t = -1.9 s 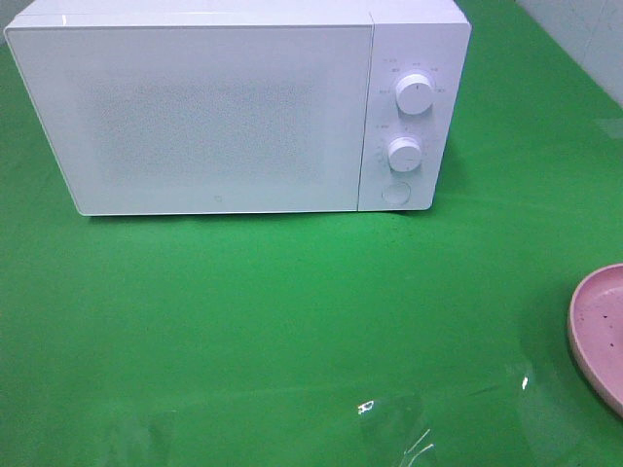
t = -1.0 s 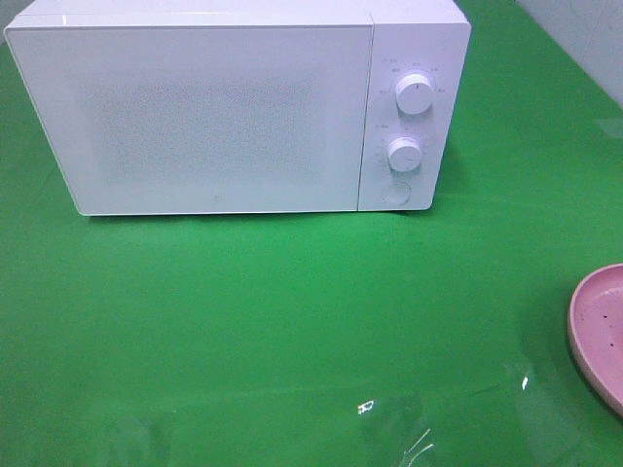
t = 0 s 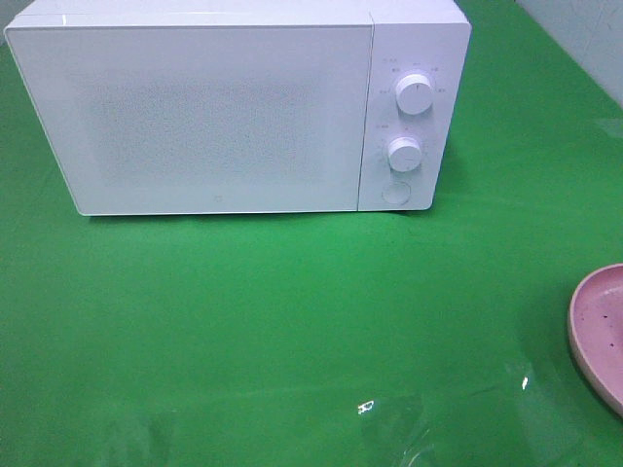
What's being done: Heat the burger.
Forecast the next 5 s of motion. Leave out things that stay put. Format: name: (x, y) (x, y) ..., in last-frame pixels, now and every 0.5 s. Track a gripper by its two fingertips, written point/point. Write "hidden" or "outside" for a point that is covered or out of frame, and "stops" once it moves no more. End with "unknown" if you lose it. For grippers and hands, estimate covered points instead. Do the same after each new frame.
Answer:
black robot gripper: outside outside outside outside outside (451, 188)/(458, 182) (445, 189)/(453, 184) (454, 187)/(459, 181) (463, 216)/(461, 208) (447, 241)/(445, 232) (420, 238)/(418, 229)

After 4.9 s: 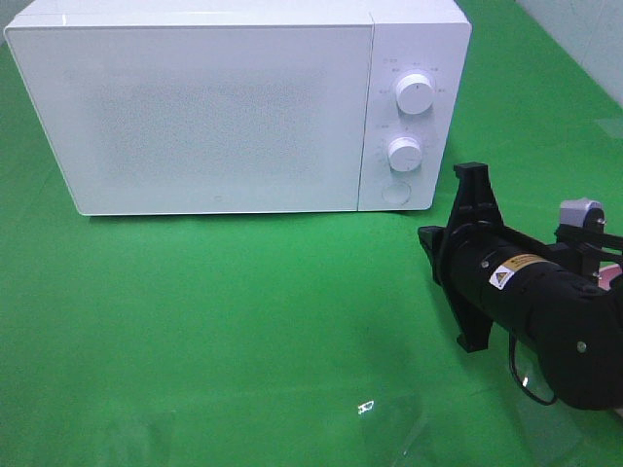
white microwave door: (202, 120) (202, 120) (202, 120) (202, 120) (202, 120) (202, 120) (202, 120) (175, 175) (119, 210) (85, 232) (85, 232)
black robot gripper: (423, 239)/(422, 231) (406, 232)/(405, 224) (408, 207)/(407, 199) (395, 205)/(394, 198) (391, 197)/(391, 191) (394, 197)/(394, 190) (391, 195)/(391, 188) (390, 194)/(390, 187) (395, 193)/(395, 186) (399, 201)/(400, 194) (404, 222)/(406, 215)

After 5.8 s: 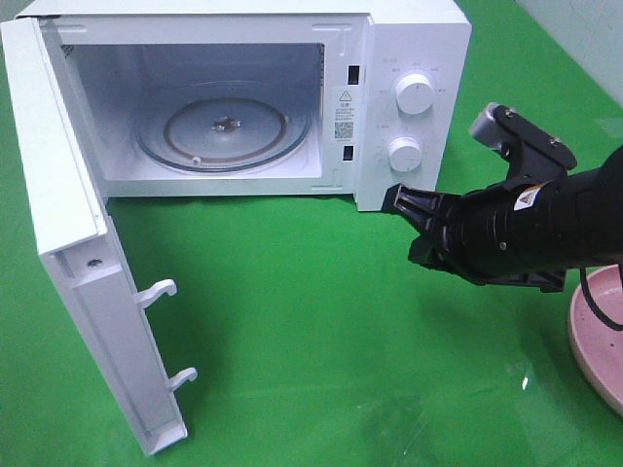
pink plate: (605, 337) (605, 337) (605, 337) (605, 337) (605, 337) (605, 337) (605, 337) (605, 337) (610, 343) (615, 350) (616, 352)
black robot gripper: (411, 255)/(417, 249) (448, 304)/(456, 299) (512, 327)/(520, 323) (533, 331)/(551, 325) (542, 332)/(571, 323) (551, 333)/(592, 321) (543, 345)/(595, 331) (532, 359)/(593, 343) (555, 361)/(598, 347) (586, 360)/(605, 350) (589, 364)/(607, 354)

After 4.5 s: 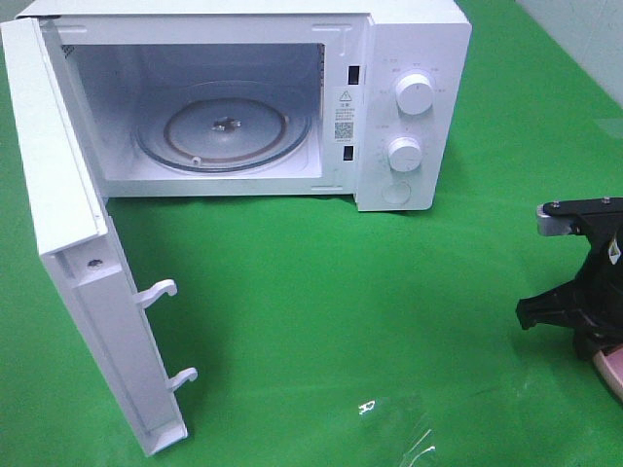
pink plate: (615, 350) (616, 352) (620, 358) hidden hidden hidden hidden (611, 270) (598, 289) (579, 290) (551, 275)
burger: hidden hidden hidden hidden hidden hidden hidden hidden (605, 263) (586, 253) (545, 232)
black robot gripper: (586, 360)/(605, 350) (589, 364)/(607, 354) (602, 369)/(613, 358) (620, 355)/(621, 345) (620, 343)/(621, 334) (619, 329)/(621, 319) (615, 321)/(617, 311) (613, 328)/(615, 317) (601, 344)/(603, 333) (587, 347)/(589, 335) (565, 333)/(567, 320)

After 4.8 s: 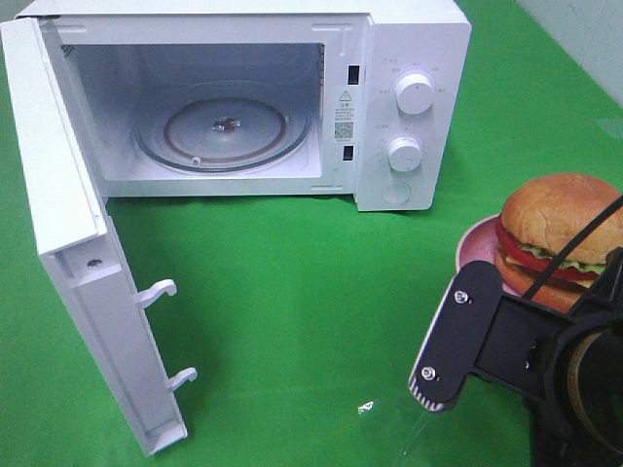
pink plate: (565, 282) (531, 264) (498, 245) (405, 232) (368, 232) (350, 225) (333, 230) (324, 241) (312, 240) (277, 234) (232, 211)
burger: (565, 242) (517, 216) (469, 191) (375, 181) (338, 179) (317, 174) (295, 184) (283, 201) (275, 199) (244, 194) (203, 173)
black robot gripper: (576, 341)/(578, 328) (547, 321)/(549, 308) (518, 302)/(520, 288) (440, 296)/(442, 282) (411, 295)/(413, 281) (396, 287)/(398, 274) (386, 292)/(388, 279) (385, 297)/(387, 284) (378, 286)/(380, 272) (346, 275)/(348, 262) (300, 243)/(302, 232)

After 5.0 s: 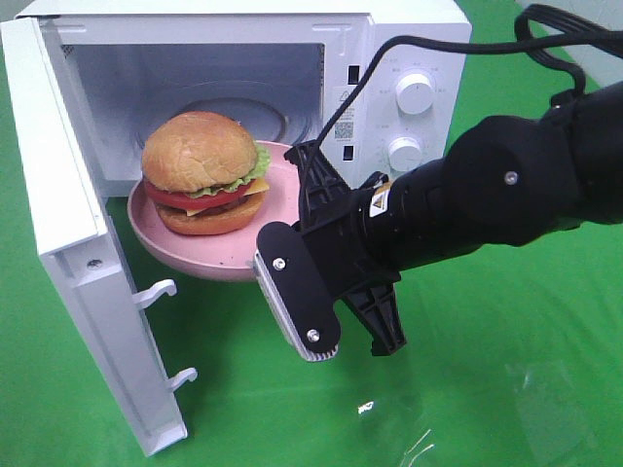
pink plate: (232, 211) (231, 192) (230, 173) (221, 162) (207, 157) (207, 149) (211, 142) (215, 135) stops
burger: (203, 173) (203, 157) (203, 140) (196, 130) (184, 125) (186, 117) (192, 109) (198, 103) (203, 104) (200, 103) (198, 102)
black robot gripper: (300, 243)/(302, 232) (291, 220)/(292, 209) (281, 197)/(283, 186) (267, 184)/(269, 173) (251, 177)/(253, 167) (248, 169)/(250, 159) (250, 160)/(252, 150) (252, 153)/(254, 143) (256, 157)/(257, 142) (255, 165)/(255, 135) (255, 175)/(252, 125)

